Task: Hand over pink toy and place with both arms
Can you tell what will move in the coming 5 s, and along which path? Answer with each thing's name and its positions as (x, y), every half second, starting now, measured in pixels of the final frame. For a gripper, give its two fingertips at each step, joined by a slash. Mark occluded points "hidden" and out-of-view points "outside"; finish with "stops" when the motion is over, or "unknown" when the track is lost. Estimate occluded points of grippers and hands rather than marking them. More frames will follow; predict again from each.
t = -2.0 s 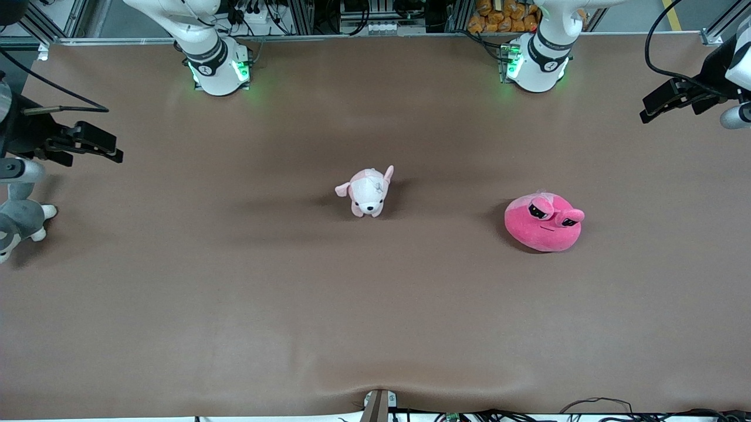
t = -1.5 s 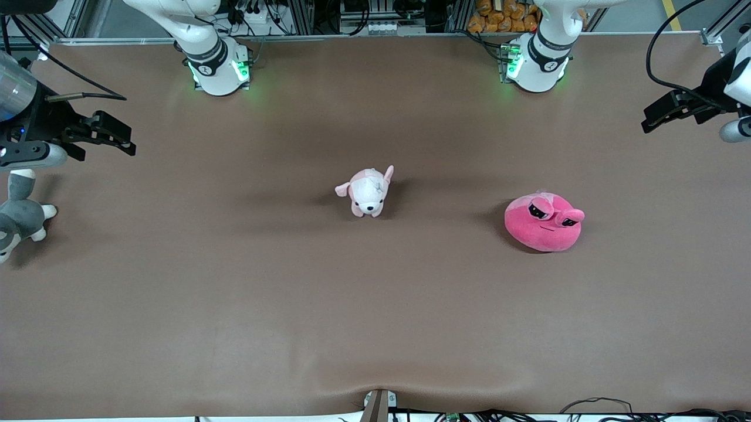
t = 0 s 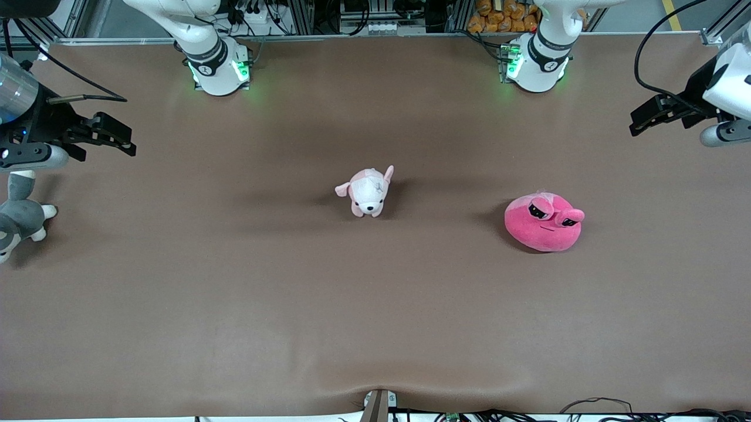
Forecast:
bright pink round plush toy: (543, 222) (543, 222) (543, 222) (543, 222) (543, 222) (543, 222) (543, 222) (543, 222) (542, 222) (539, 224) (520, 223)
robot's left gripper: (636, 134)/(685, 125) (626, 140)/(674, 131) (622, 147)/(668, 138) (609, 166)/(644, 146) (594, 204)/(613, 172) (586, 225)/(591, 190) (579, 230)/(580, 195) (573, 231)/(572, 197) (567, 230)/(567, 205) (558, 221)/(557, 216) (549, 215)/(549, 211)
robot's right gripper: (87, 156)/(133, 151) (86, 156)/(133, 151) (85, 159)/(131, 154) (74, 175)/(122, 172) (58, 206)/(106, 204) (72, 201)/(114, 213) (118, 187)/(142, 215) (120, 183)/(143, 212) (121, 180)/(144, 210) (130, 177)/(149, 209) (141, 173)/(155, 208)

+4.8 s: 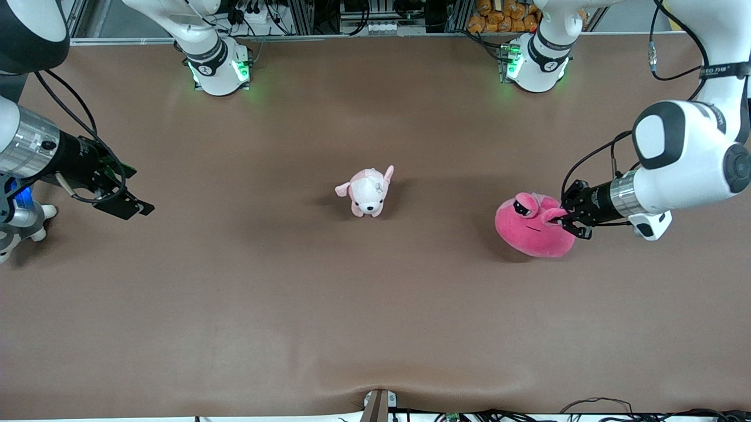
bright pink round plush toy: (535, 225) (492, 219) (449, 213) (402, 196) (373, 187) (369, 185) (365, 184) (362, 183) (357, 184) (333, 197) (270, 229)
robot's left gripper: (553, 218)/(553, 213) (524, 212)/(524, 206) (471, 198)/(469, 193) (404, 177)/(403, 171) (379, 166)/(377, 160) (372, 167)/(370, 161) (366, 165)/(364, 160) (365, 165)/(363, 160) (366, 166)/(364, 161) (372, 176)/(366, 160) (432, 184)/(425, 142)
robot's right gripper: (134, 175)/(150, 209) (185, 160)/(192, 200) (269, 162)/(262, 206) (329, 167)/(317, 211) (338, 167)/(324, 211) (341, 165)/(328, 208) (338, 148)/(332, 190) (337, 144)/(334, 182) (333, 165)/(331, 175) (319, 177)/(318, 182) (241, 218)/(239, 223)

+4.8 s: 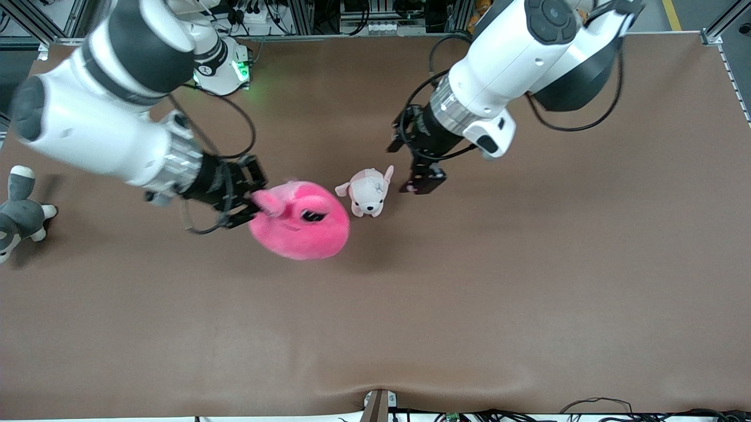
bright pink round plush toy: (299, 219) (214, 248) (171, 258) (166, 257) stops
robot's left gripper: (402, 187)/(391, 151) (505, 183)/(511, 141) (563, 186)/(586, 151) (611, 188)/(646, 162) (631, 165)/(676, 151) (640, 134)/(686, 122) (646, 132)/(694, 123) (646, 129)/(696, 125) (645, 128)/(695, 125) (641, 130)/(692, 126) (637, 131)/(688, 126)
robot's right gripper: (277, 202)/(275, 207) (173, 243)/(171, 248) (139, 249)/(139, 253) (133, 240)/(133, 259) (102, 227)/(107, 265) (141, 178)/(183, 196) (58, 158)/(108, 163) (88, 142)/(134, 145) (70, 148)/(120, 148) stops

